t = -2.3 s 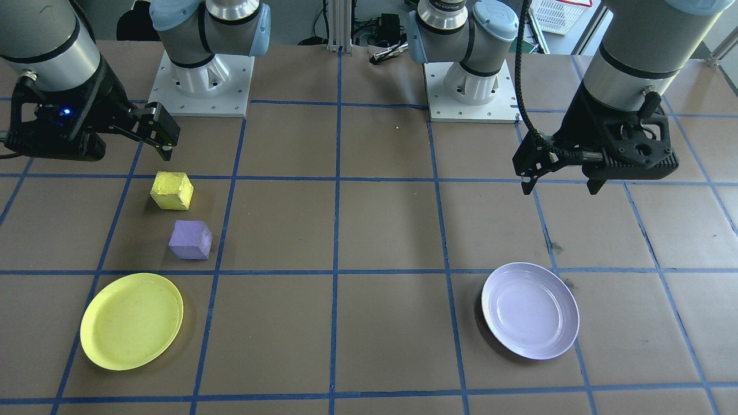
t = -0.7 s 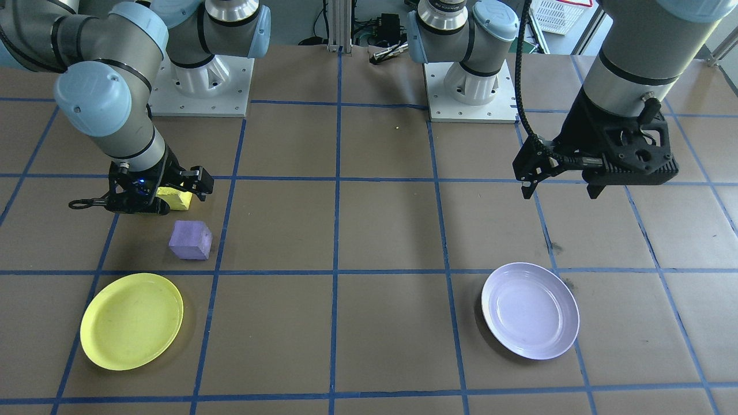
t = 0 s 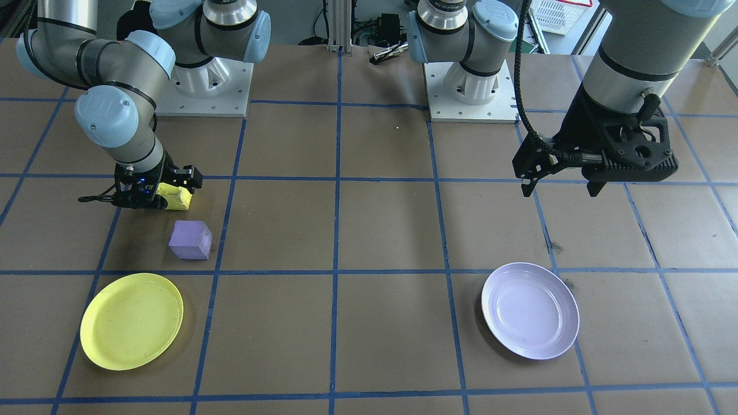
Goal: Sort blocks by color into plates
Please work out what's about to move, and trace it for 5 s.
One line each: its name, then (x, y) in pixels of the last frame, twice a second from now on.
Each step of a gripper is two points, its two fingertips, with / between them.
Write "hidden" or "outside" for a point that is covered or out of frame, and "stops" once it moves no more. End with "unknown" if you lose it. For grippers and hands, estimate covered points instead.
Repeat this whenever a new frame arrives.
yellow foam block: (172, 190) (172, 191) (171, 193) (153, 235) (135, 278) (124, 310) (128, 319) stops
purple foam block: (190, 240) (190, 240) (190, 240) (190, 240) (190, 240) (190, 240) (190, 240) (190, 240) (190, 240) (190, 240) (248, 235)
robot's right gripper: (191, 191)/(151, 189) (184, 194)/(161, 192) (184, 195)/(161, 193) (156, 205)/(126, 203) (128, 266)/(94, 264) (149, 310)/(101, 309) (155, 305)/(106, 304) (184, 267)/(137, 267) (205, 241)/(170, 241) (204, 240)/(181, 240) (240, 237)/(217, 237)

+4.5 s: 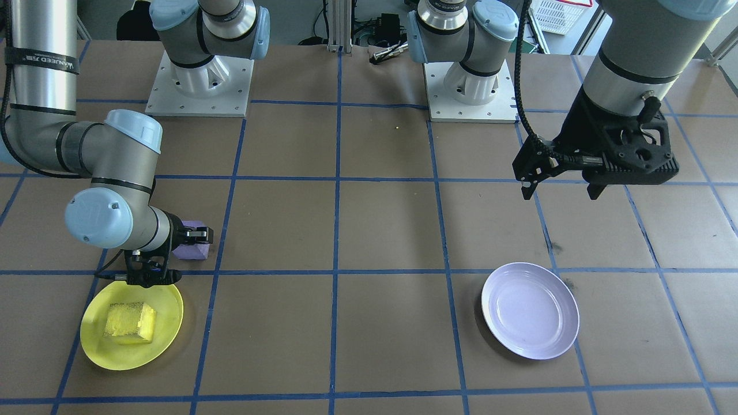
purple foam block: (190, 240) (254, 235) (318, 230) (380, 225) (384, 229) (385, 231) (385, 231) (385, 231) (385, 231) (386, 231) (397, 232)
robot's left gripper: (589, 195)/(528, 195) (590, 195)/(528, 195) (590, 194)/(529, 194) (582, 199)/(523, 199) (562, 205)/(505, 204) (507, 200)/(454, 200) (432, 209)/(384, 202) (411, 216)/(368, 209) (406, 224)/(365, 217) (384, 227)/(384, 227) (393, 221)/(393, 221)
robot's right gripper: (204, 240)/(181, 240) (248, 236)/(224, 236) (345, 221)/(319, 222) (405, 219)/(364, 218) (399, 221)/(356, 222) (314, 210)/(264, 211) (258, 183)/(202, 180) (254, 164)/(197, 162) stops

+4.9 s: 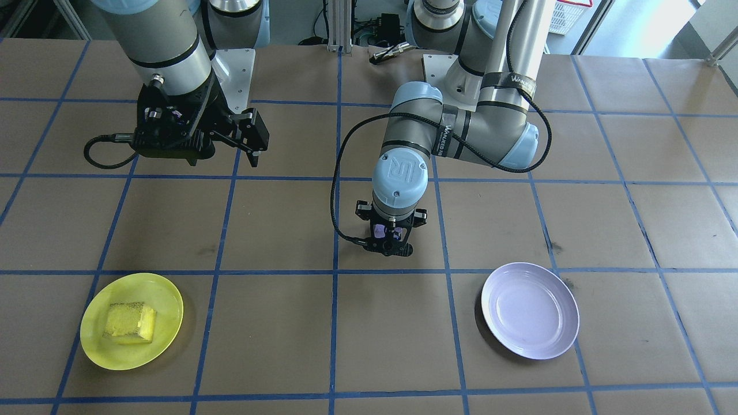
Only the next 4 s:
purple foam block: (386, 231) (451, 241) (510, 263) (535, 287) (537, 305) (539, 322) stops
robot's left gripper: (389, 224)/(389, 224) (442, 226)/(442, 226) (523, 253)/(523, 253) (535, 282)/(535, 282) (561, 298)/(515, 298) (563, 304)/(518, 305) (583, 263)/(531, 264) (585, 200)/(529, 205) (560, 180)/(503, 185)

